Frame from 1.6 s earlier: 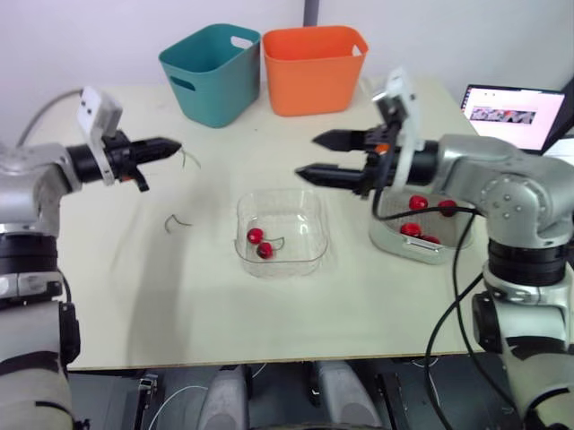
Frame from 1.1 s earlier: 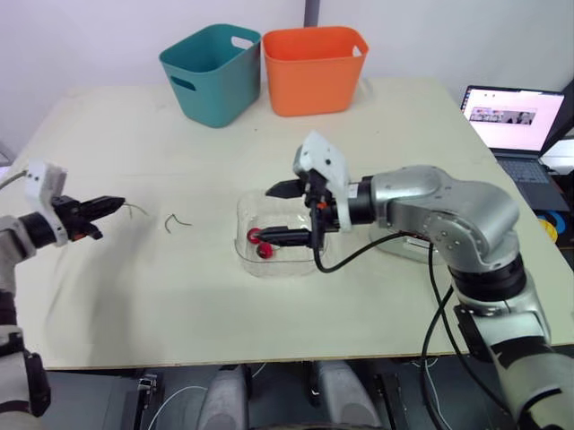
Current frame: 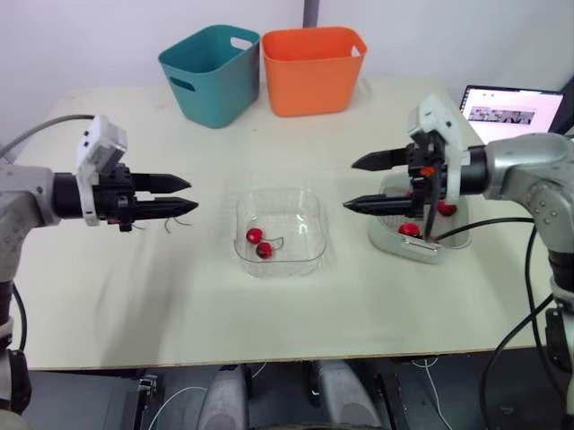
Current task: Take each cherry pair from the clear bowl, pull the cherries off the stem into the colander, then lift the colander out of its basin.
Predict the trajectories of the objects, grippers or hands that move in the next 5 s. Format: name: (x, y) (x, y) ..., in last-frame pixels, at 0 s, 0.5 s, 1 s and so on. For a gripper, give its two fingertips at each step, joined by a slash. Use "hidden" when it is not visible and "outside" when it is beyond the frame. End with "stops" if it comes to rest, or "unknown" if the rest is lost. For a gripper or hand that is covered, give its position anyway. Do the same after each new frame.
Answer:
red cherry: (255, 236) (255, 236) (255, 236) (255, 236) (255, 236) (261, 209) (263, 191) (250, 185) (237, 180) (233, 173) (224, 157)
dark red cherry: (265, 251) (265, 251) (265, 251) (263, 251) (263, 251) (275, 223) (282, 202) (272, 192) (261, 186) (259, 182) (253, 165)
green cherry stem: (275, 243) (275, 243) (275, 243) (274, 243) (274, 243) (281, 210) (285, 182) (275, 168) (265, 162) (262, 157) (252, 140)
left gripper: (191, 185)/(198, 205) (194, 196)/(202, 224) (197, 207)/(206, 242) (199, 196)/(210, 232) (200, 193)/(212, 228) (204, 181)/(217, 214) (216, 153)/(227, 184) (249, 132)/(255, 158) (276, 135)/(278, 153) (279, 140)/(280, 147) (270, 124)/(270, 127)
right gripper: (352, 166)/(343, 204) (313, 189)/(306, 221) (275, 212)/(270, 237) (266, 231)/(266, 254) (263, 239)/(265, 259) (273, 215)/(276, 229) (281, 195)/(285, 207) (274, 184)/(278, 198) (263, 177)/(268, 193) (259, 172)/(266, 189) (288, 147)/(285, 185)

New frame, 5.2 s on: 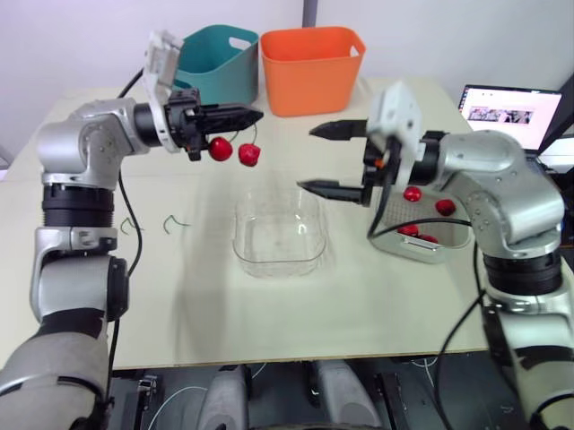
red cherry: (220, 149) (225, 145) (231, 141) (238, 142) (245, 144) (248, 146) (241, 125) (239, 162) (239, 180) (238, 180) (236, 167)
dark red cherry: (249, 155) (255, 150) (260, 145) (268, 146) (276, 148) (278, 150) (274, 191) (368, 172) (440, 199) (431, 214) (422, 219)
green cherry stem: (247, 131) (253, 126) (260, 121) (267, 121) (275, 123) (277, 125) (268, 104) (264, 148) (265, 169) (262, 169) (262, 155)
left gripper: (264, 113)/(264, 116) (271, 107)/(271, 110) (278, 101)/(278, 104) (286, 101)/(286, 104) (294, 103)/(294, 105) (296, 105)/(296, 107) (288, 75)/(288, 78) (282, 128)/(282, 131) (284, 156)/(284, 159) (282, 156)/(282, 159) (282, 138)/(282, 141)
right gripper: (309, 133)/(297, 184) (306, 140)/(294, 172) (303, 148)/(290, 160) (289, 147)/(275, 157) (272, 144)/(257, 155) (261, 146)/(254, 150) (259, 189)/(254, 195) (354, 170)/(348, 176) (426, 196)/(419, 202) (437, 185)/(419, 198) (375, 165)/(356, 182)

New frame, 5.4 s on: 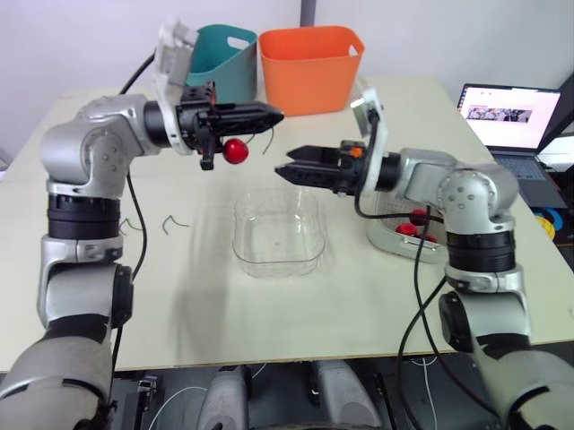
red cherry: (235, 151) (239, 153) (243, 154) (253, 165) (264, 176) (291, 181) (380, 187) (433, 195) (415, 202) hidden hidden
dark red cherry: (419, 218) (416, 219) hidden hidden hidden (420, 221) (420, 221) (420, 221) (423, 226) (429, 229) hidden
green cherry stem: (263, 136) (268, 134) (272, 139) (273, 145) (274, 151) (263, 142) (254, 158) (252, 174) (231, 161) (175, 182) (140, 218)
left gripper: (284, 114)/(284, 116) (288, 116)/(288, 118) (291, 117)/(291, 120) (290, 123)/(290, 126) (289, 129)/(289, 132) (280, 120)/(280, 123) (271, 140)/(271, 142) (270, 159)/(270, 162) (248, 144)/(248, 147) (187, 164)/(187, 167) (150, 200)/(150, 203)
right gripper: (286, 154)/(274, 169) (252, 146)/(239, 159) (238, 150)/(223, 163) (248, 160)/(236, 172) (257, 171)/(248, 181) (284, 178)/(277, 185) (373, 183)/(366, 192) (426, 191)/(417, 200) (408, 164)/(389, 181) (326, 168)/(311, 202) (266, 194)/(256, 237)

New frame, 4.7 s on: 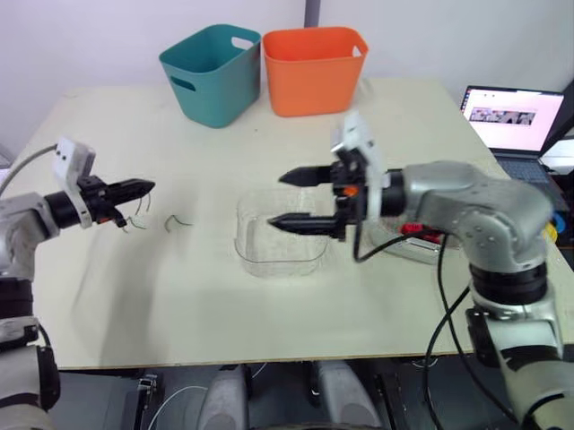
dark red cherry: (431, 230) hidden (435, 231) (435, 231) (435, 231) (435, 231) (435, 231) (434, 231) (431, 226) (426, 218) (426, 205)
green cherry stem: (143, 201) (139, 225) (138, 230) stops
grey-green colander: (421, 217) (424, 219) (424, 219) (424, 219) (424, 219) (424, 219) (424, 219) (424, 218) (424, 217) (424, 213) (428, 198)
red cherry: hidden hidden hidden hidden (417, 195) (417, 195) (417, 195) (417, 195) (416, 195) (414, 194) (416, 183)
dark red cherry: hidden hidden hidden hidden (451, 210) hidden hidden hidden hidden hidden (451, 195)
red cherry: (412, 230) hidden (414, 231) (414, 231) (414, 231) (414, 231) (414, 231) (414, 231) (412, 227) (407, 219) (409, 208)
dark red cherry: (431, 243) hidden (434, 244) (434, 244) (434, 244) (434, 244) (434, 244) (434, 244) hidden (425, 231) (427, 218)
left gripper: (154, 183)/(154, 185) (144, 203)/(149, 207) (121, 186)/(147, 199) (138, 184)/(160, 205) (155, 182)/(173, 211) (194, 190)/(203, 229) (248, 204)/(244, 255) (280, 212)/(270, 269) (279, 210)/(272, 266) stops
right gripper: (278, 180)/(267, 221) (265, 197)/(255, 240) (283, 189)/(270, 228) (371, 189)/(354, 223) (460, 190)/(439, 218) (475, 203)/(459, 228) (442, 224)/(436, 248) (421, 237)/(421, 258) (421, 239)/(418, 255) (423, 238)/(420, 252) (431, 225)/(427, 241)

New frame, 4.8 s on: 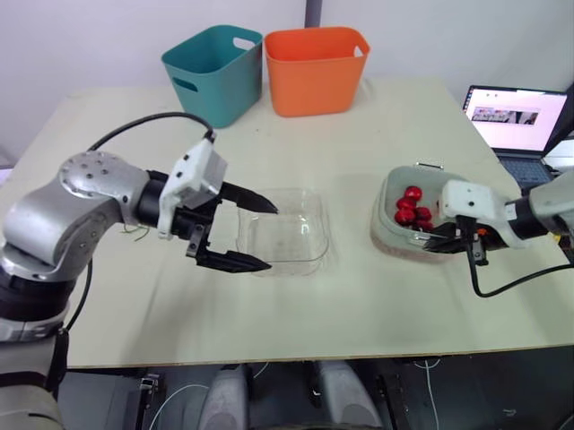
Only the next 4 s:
red cherry: (406, 205) (414, 180) (418, 175) (420, 175) (407, 164) (374, 140) (352, 140) (338, 155) (323, 170)
dark red cherry: (422, 215) (432, 190) (438, 184) (440, 184) (426, 173) (392, 149) (368, 147) (352, 160) (336, 174)
grey-green colander: (425, 209) (433, 182) (438, 176) (440, 176) (427, 164) (393, 137) (370, 135) (354, 149) (337, 164)
red cherry: (413, 193) (422, 167) (427, 161) (428, 162) (414, 151) (379, 126) (356, 126) (340, 142) (324, 158)
dark red cherry: (446, 206) (458, 178) (464, 173) (466, 174) (450, 163) (412, 137) hidden hidden hidden
red cherry: (405, 217) (414, 194) (419, 188) (422, 188) (408, 177) (375, 152) (352, 151) (338, 164) (323, 178)
dark red cherry: (422, 228) (433, 204) (440, 199) (442, 199) (428, 187) (393, 161) (369, 158) (353, 170) (337, 182)
left gripper: (278, 212)/(272, 267) (271, 208)/(267, 260) (260, 191)/(258, 239) (256, 175)/(257, 223) (248, 163)/(252, 210) (221, 155)/(230, 197) (211, 154)/(222, 194) (211, 157)/(223, 197) (212, 160)/(225, 200)
right gripper: (426, 234)/(422, 249) (439, 213)/(434, 228) (448, 207)/(443, 223) (451, 207)/(447, 223) (437, 194)/(432, 210) (400, 166)/(396, 183) (376, 162)/(372, 178) (359, 173)/(356, 188) (343, 184)/(340, 198)

